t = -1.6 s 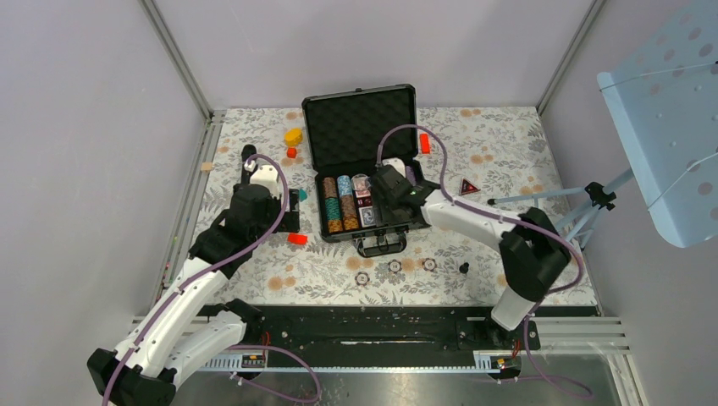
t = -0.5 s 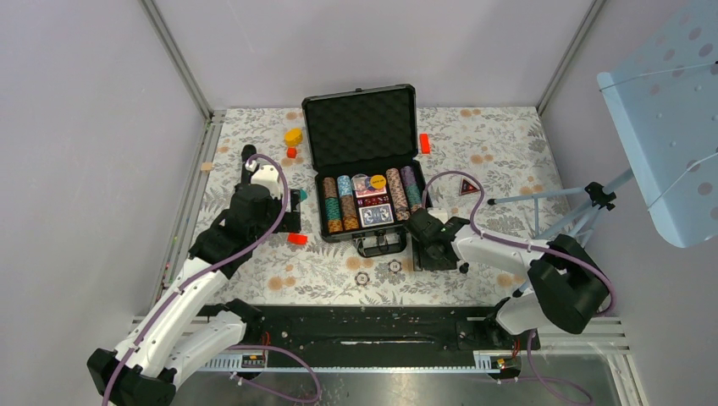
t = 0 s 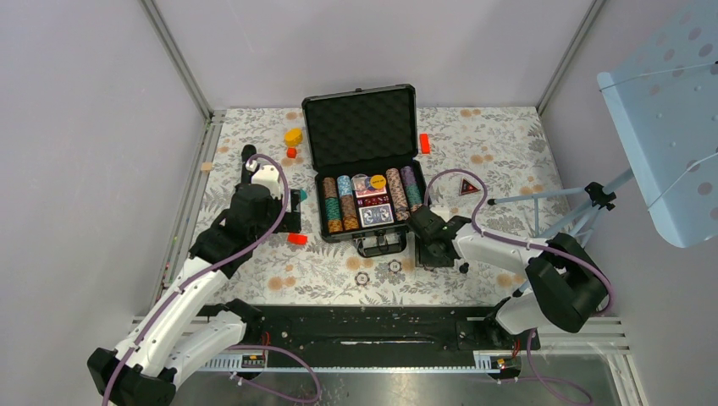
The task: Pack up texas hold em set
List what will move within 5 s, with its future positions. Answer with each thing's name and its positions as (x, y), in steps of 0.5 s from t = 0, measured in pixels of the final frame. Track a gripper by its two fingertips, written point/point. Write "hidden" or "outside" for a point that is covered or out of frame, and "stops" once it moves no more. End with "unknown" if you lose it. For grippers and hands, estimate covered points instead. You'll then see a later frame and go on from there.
robot's right gripper: (423, 264)/(438, 264) (424, 263)/(436, 263) (419, 261)/(430, 261) (411, 260)/(429, 259) (419, 266)/(438, 265) (420, 264)/(433, 263) (417, 264)/(429, 264) (407, 259)/(421, 259) (415, 266)/(432, 264) (416, 264)/(428, 263) (412, 264)/(423, 262)

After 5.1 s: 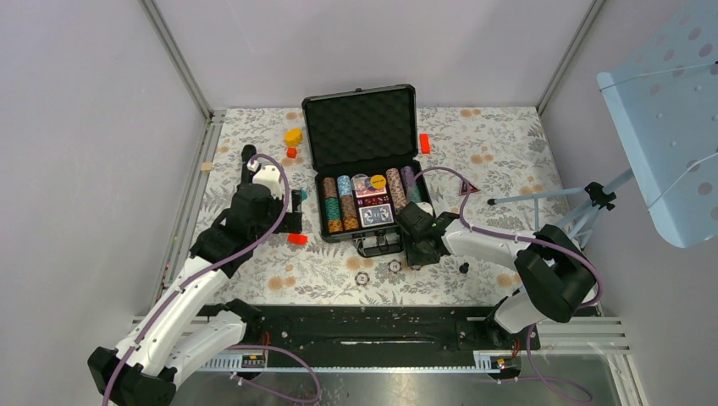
robot's right gripper: (410, 264)/(422, 262) (398, 260)/(410, 259) (408, 262)/(428, 260) (410, 264)/(424, 262) (409, 263)/(421, 262) (397, 260)/(411, 258) (405, 262)/(424, 260) (410, 263)/(423, 262) (407, 263)/(419, 262) (393, 264)/(404, 262) (397, 260)/(414, 258)

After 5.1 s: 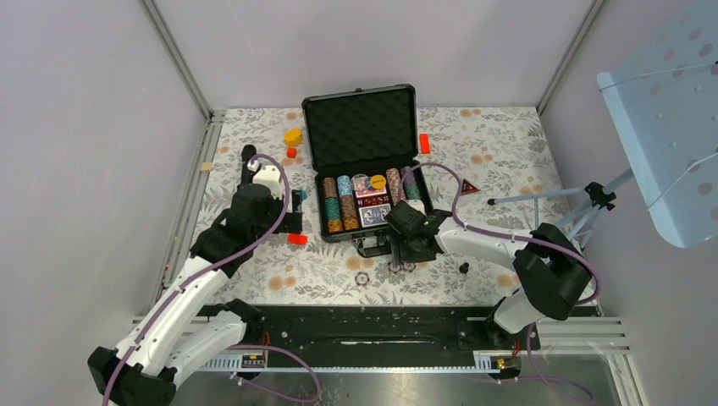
striped poker chip: (408, 266) (408, 266) (408, 266) (408, 266) (408, 266) (408, 266) (400, 266) (394, 266) stops
robot's right gripper: (398, 262)/(418, 259) (393, 267)/(419, 264) (390, 266)/(416, 263) (385, 264)/(410, 262) (391, 262)/(417, 259) (389, 266)/(416, 263) (381, 265)/(407, 262) (376, 266)/(401, 264) (381, 265)/(407, 262) (381, 266)/(405, 259) (380, 269)/(402, 258)

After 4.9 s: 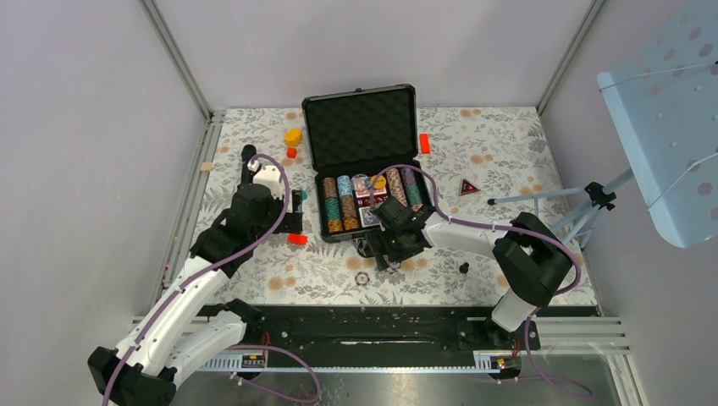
robot's right gripper: (380, 268)/(402, 258) (376, 271)/(396, 259) (375, 271)/(396, 259) (363, 256)/(384, 244) (356, 285)/(377, 273) (353, 282)/(370, 273) (358, 280)/(370, 273) (358, 278)/(369, 271) (366, 268)/(378, 261) (362, 273)/(380, 264) (359, 279)/(375, 270)

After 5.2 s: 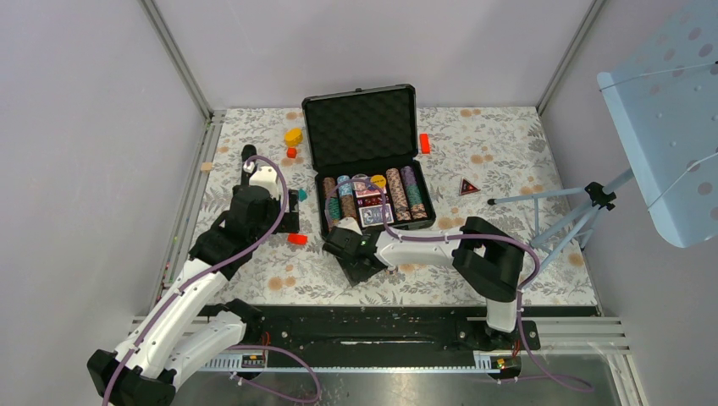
robot's right gripper: (356, 279)/(370, 271) (358, 278)/(369, 272) (364, 266)/(376, 260) (360, 275)/(379, 265) (360, 277)/(375, 269) (359, 275)/(370, 269) (362, 267)/(372, 262) (368, 263)/(383, 256) (368, 264)/(384, 255) (365, 268)/(379, 259) (365, 269)/(379, 261)

